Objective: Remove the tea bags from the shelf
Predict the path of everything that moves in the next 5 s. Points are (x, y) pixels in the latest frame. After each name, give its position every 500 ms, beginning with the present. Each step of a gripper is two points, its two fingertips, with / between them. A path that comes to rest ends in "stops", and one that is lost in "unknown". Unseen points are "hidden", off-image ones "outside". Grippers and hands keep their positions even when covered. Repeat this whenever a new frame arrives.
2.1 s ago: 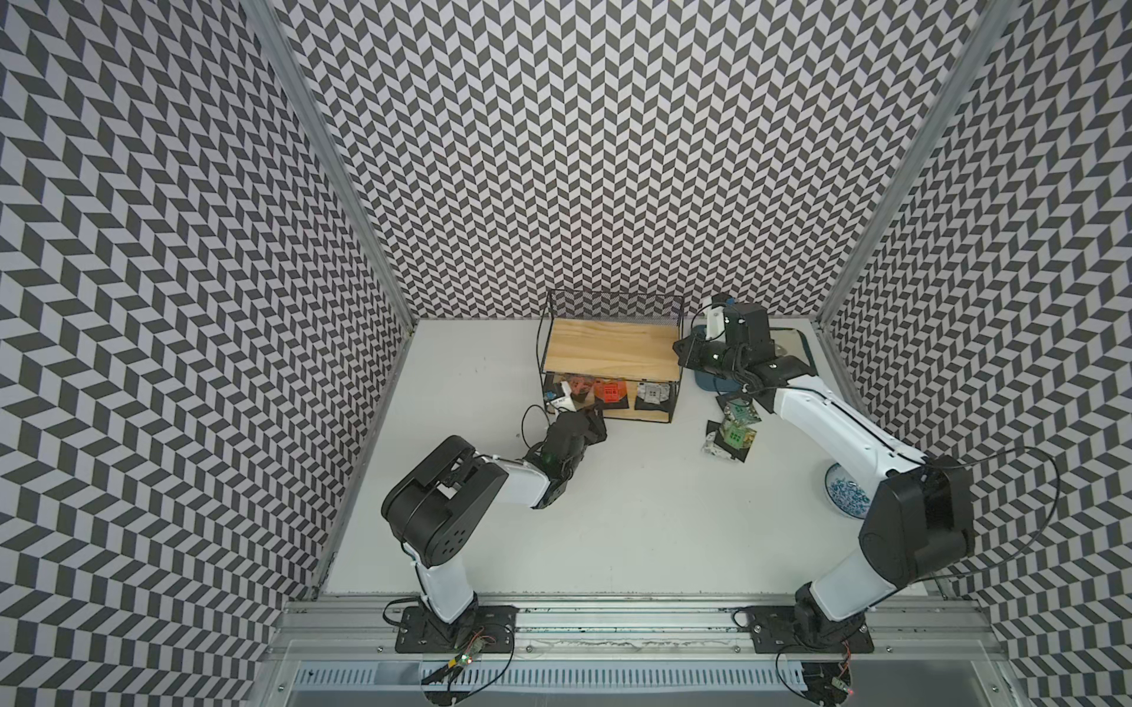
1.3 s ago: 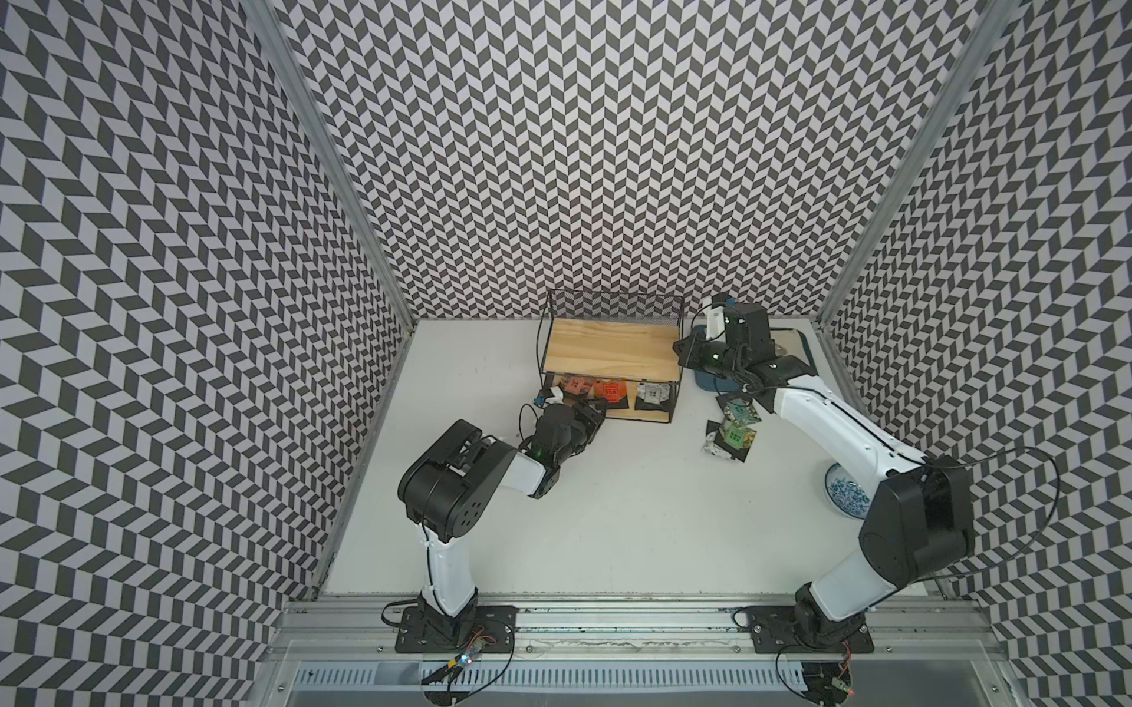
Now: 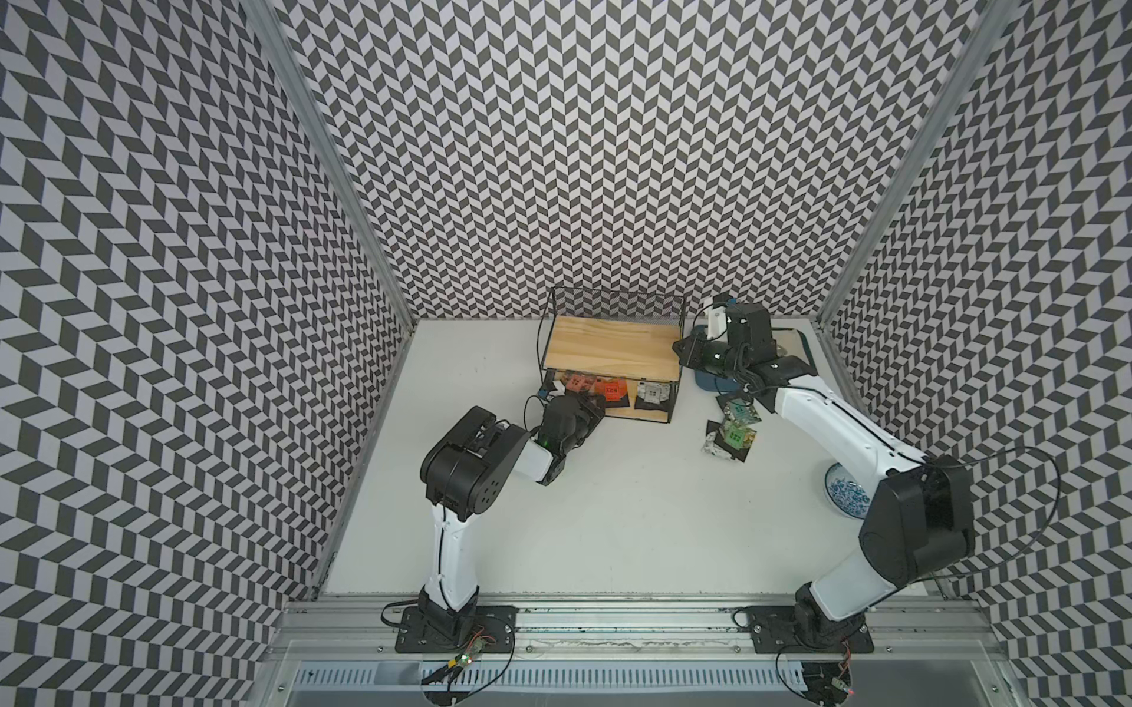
bright red tea bag: (610, 392) (612, 391) (608, 393) (587, 410) (551, 436) (519, 445) (512, 447) (511, 447) (511, 447) (511, 447) hidden
robot's left gripper: (596, 406)/(603, 396) (600, 405)/(602, 403) (599, 406)/(599, 406) (582, 421)/(582, 420) (535, 448)/(535, 448) (500, 465)/(502, 463) (515, 458)/(524, 446) (580, 436)/(594, 425) (574, 417)/(581, 402) (576, 417)/(578, 401) (580, 406)/(581, 392)

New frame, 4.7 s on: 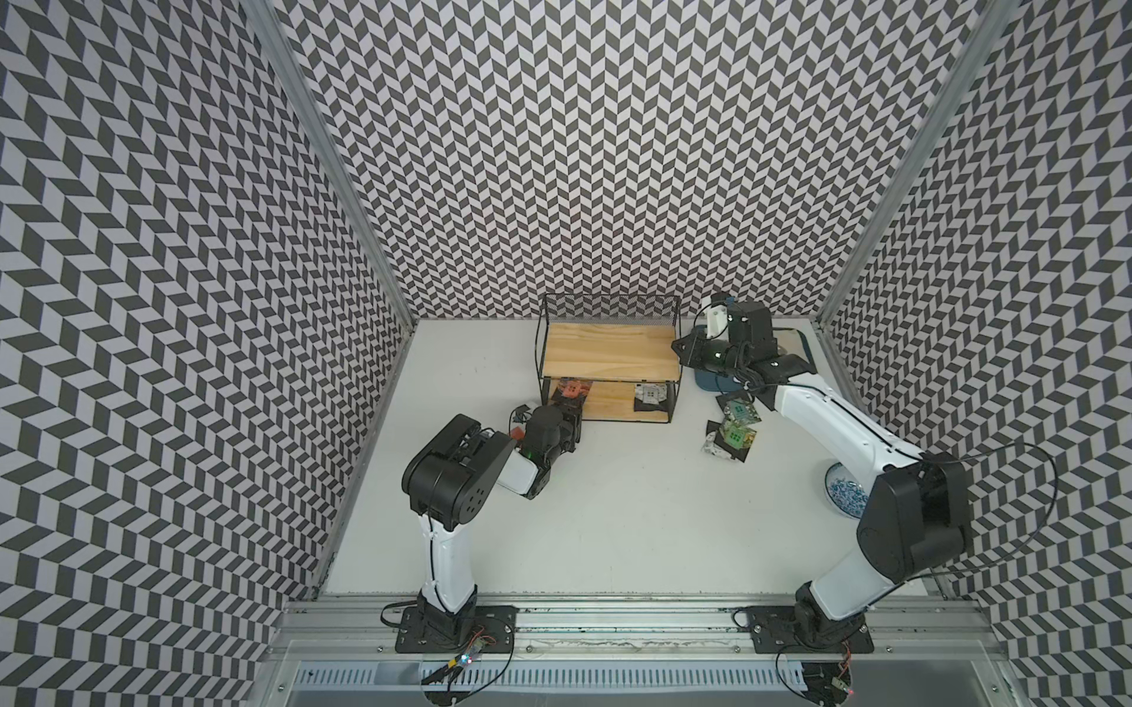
red and black patterned tea bag: (571, 392) (573, 391) (573, 391) (573, 391) (575, 391) (573, 402) (570, 429) (525, 445) (515, 453) stops
robot's left gripper: (580, 414)/(581, 398) (577, 407)/(579, 393) (578, 411)/(580, 397) (573, 409)/(576, 394) (578, 403)/(579, 399) (578, 406)/(578, 405) (574, 443)/(574, 443) (521, 460)/(521, 459) (512, 473)/(519, 457) (537, 458)/(543, 443) (617, 446)/(622, 433)

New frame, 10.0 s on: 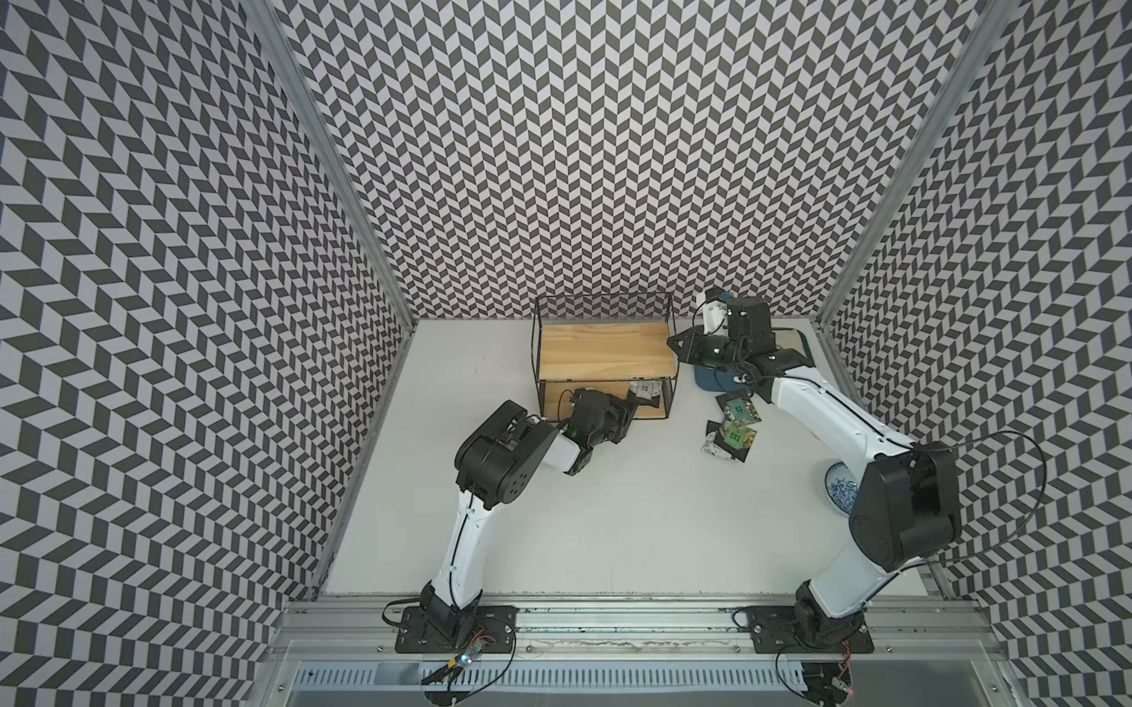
grey and black tea bag: (646, 392) (640, 392) (621, 415) (564, 440) (519, 460) stops
robot's left gripper: (635, 404)/(636, 401) (631, 402)/(632, 401) (623, 429)/(623, 429) (549, 460)/(549, 459) (508, 483)/(511, 477) (487, 474)/(501, 450) (461, 423)/(488, 391) (412, 391)/(452, 363) (432, 408)/(476, 396) (447, 415)/(491, 407) (443, 413)/(487, 405)
robot's right gripper: (667, 343)/(669, 343) (667, 343)/(669, 343) (668, 342)/(669, 343) (668, 342)/(669, 343) (667, 342)/(670, 343) (663, 362)/(684, 367) (677, 327)/(713, 334) (761, 334)/(803, 348) (751, 409)/(795, 416) (759, 428)/(804, 434) (764, 404)/(809, 411)

